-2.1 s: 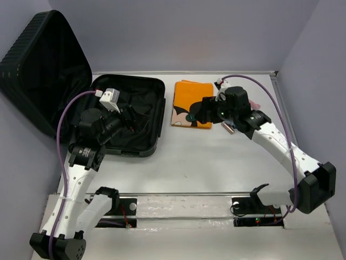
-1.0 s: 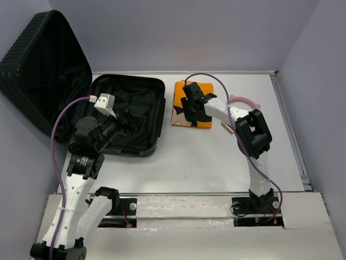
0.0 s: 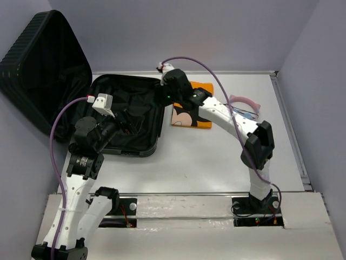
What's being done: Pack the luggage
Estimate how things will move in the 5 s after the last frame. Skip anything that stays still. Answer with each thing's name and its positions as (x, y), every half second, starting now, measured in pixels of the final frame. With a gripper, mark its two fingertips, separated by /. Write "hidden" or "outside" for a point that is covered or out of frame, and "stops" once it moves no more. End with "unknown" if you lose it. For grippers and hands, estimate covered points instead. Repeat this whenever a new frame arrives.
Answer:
folded orange cartoon cloth: (192, 105) (192, 105) (192, 105) (192, 105) (190, 105) (186, 134) (180, 155) (179, 155) (179, 155) (178, 156) (183, 154)
robot's left gripper: (127, 113)/(143, 115) (124, 112)/(141, 114) (126, 113)/(142, 115) (129, 114)/(144, 115) (154, 131)/(166, 133) (167, 158)/(179, 156) (164, 172)/(177, 168) (154, 171)/(167, 165) (153, 173)/(168, 167) (151, 174)/(166, 168) (156, 175)/(172, 170)
robot's right gripper: (153, 100)/(159, 98) (192, 117)/(201, 117) (226, 127)/(232, 128) (209, 122)/(218, 123) (200, 125)/(201, 125) (188, 158)/(189, 158) (178, 183)/(186, 183) (193, 136)/(206, 136) (187, 129)/(200, 124) (184, 136)/(189, 133) (203, 134)/(204, 134)

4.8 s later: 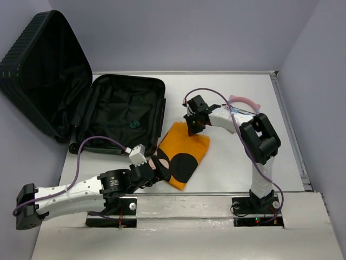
folded orange cartoon cloth: (179, 155) (190, 153) (196, 153) (191, 142) (152, 111) (128, 99) (128, 108) stops
gold lipstick tube: (228, 127) (228, 127) hidden hidden hidden hidden (228, 127) hidden (228, 127) (228, 127) (223, 134)
robot's left gripper: (154, 175)/(169, 170) (156, 167)/(171, 162) (171, 162)/(172, 161) (185, 132)/(185, 132) (133, 83)/(133, 83) (87, 122)/(99, 108) (114, 111)/(129, 105) (135, 126)/(149, 130) (140, 129)/(153, 134) stops
robot's right gripper: (192, 134)/(192, 134) (211, 138)/(211, 138) (210, 138)/(210, 138) (212, 132)/(213, 132) (184, 80)/(185, 80) (144, 90)/(157, 91) (175, 87)/(181, 86) (222, 133)/(232, 134) (251, 110)/(263, 117) (250, 116)/(258, 120) (251, 118)/(254, 119)

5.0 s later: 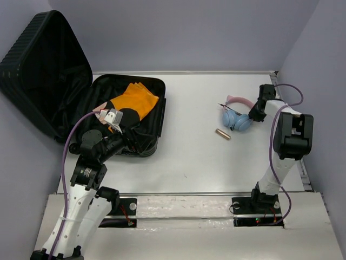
pink and blue headphones: (239, 114) (183, 103) (124, 110) (119, 108) (119, 108) (119, 108) (119, 108) (119, 108) (119, 108) (119, 108) (115, 107)
gold lipstick tube: (223, 134) (218, 140) (214, 147) (211, 151) (208, 154) (194, 144) (147, 102) (140, 92) (142, 93) (142, 93) (138, 92)
robot's left gripper: (141, 130)/(154, 135) (138, 128)/(151, 133) (128, 123)/(144, 126) (127, 124)/(143, 127) (127, 124)/(143, 127) (127, 125)/(143, 127) (119, 124)/(136, 122) (76, 118)/(96, 105) (46, 136)/(61, 119) (37, 126)/(47, 114) (40, 113)/(40, 113)
robot's right gripper: (251, 118)/(254, 119) (229, 92)/(232, 93) (140, 88)/(154, 90) (200, 124)/(214, 123) (205, 153)/(222, 149) (205, 153)/(208, 153) (153, 94)/(157, 94) (154, 112)/(165, 111) (166, 134)/(177, 131) (160, 132)/(171, 130) (153, 126)/(162, 125)

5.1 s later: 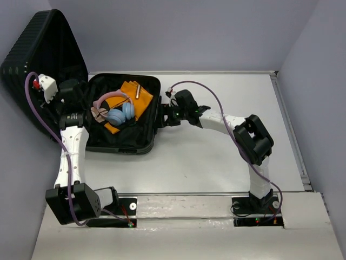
black hard-shell suitcase: (81, 87) (91, 87) (117, 93) (151, 102) (162, 109) (163, 109) (166, 109) (169, 109) (178, 110) (172, 109) (177, 110)
folded orange cartoon cloth: (123, 106) (127, 106) (132, 105) hidden hidden hidden hidden hidden hidden hidden hidden
pink and blue headphones: (115, 107) (119, 107) (124, 107) hidden hidden hidden hidden hidden hidden hidden hidden
robot's left gripper: (42, 114)/(42, 114) (53, 117)/(53, 117) (94, 118)/(95, 118) (153, 121)/(171, 124) (140, 79)/(160, 75) (124, 35)/(140, 29) (124, 62)/(133, 55) (140, 60)/(148, 56) (136, 75)/(145, 72) (122, 111)/(132, 107) (129, 105)/(142, 100)
robot's right gripper: (153, 126)/(163, 124) (149, 117)/(160, 115) (165, 116)/(166, 116) (196, 119)/(199, 119) (207, 118)/(214, 118) (210, 126)/(210, 126) (193, 161)/(194, 161) (189, 149)/(192, 148) (211, 131)/(215, 131) (211, 108)/(217, 109) (230, 108)/(236, 110)

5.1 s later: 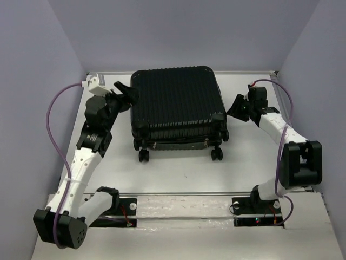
black hard-shell suitcase: (178, 110) (177, 109) (171, 106) (168, 107) (170, 106) (170, 106) (168, 106) (161, 106) stops
robot's left gripper: (124, 94)/(138, 88) (124, 122)/(126, 119) (136, 132)/(137, 131) (142, 140)/(143, 139) (132, 122)/(135, 120) (115, 71)/(119, 67) (131, 83)/(133, 80) (121, 102)/(123, 97) (102, 78)/(106, 74) (157, 141)/(158, 141) (178, 154)/(179, 154)
robot's right gripper: (227, 112)/(233, 114) (219, 107)/(224, 110) (200, 83)/(208, 86) (192, 63)/(199, 64) (202, 115)/(203, 114) (205, 133)/(205, 133) (199, 129)/(199, 129) (197, 117)/(199, 117) (201, 131)/(201, 131) (193, 144)/(197, 140) (190, 142)/(194, 138)

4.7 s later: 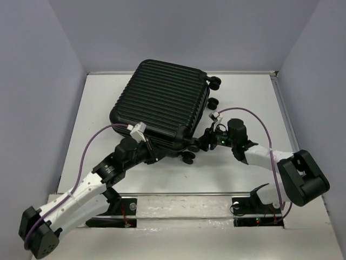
black hard-shell suitcase: (161, 108) (162, 106) (163, 106) (167, 112) (169, 116) (168, 112) (166, 108) (169, 105) (172, 100) (171, 97) (170, 99)
robot's left gripper: (166, 152)/(167, 151) (184, 154)/(186, 154) (193, 148)/(198, 147) (204, 123)/(210, 123) (176, 131)/(184, 131) (183, 162)/(194, 162) (197, 150)/(199, 150) (206, 140)/(209, 140) (213, 131)/(216, 130) (212, 122)/(220, 120) (138, 78)/(153, 74)
robot's right gripper: (192, 144)/(196, 140) (189, 142)/(193, 137) (190, 138)/(190, 138) (188, 159)/(188, 159) (186, 162)/(186, 162) (188, 155)/(188, 155) (192, 148)/(192, 148) (202, 140)/(202, 140) (199, 147)/(199, 147) (188, 141)/(188, 141) (184, 150)/(184, 150)

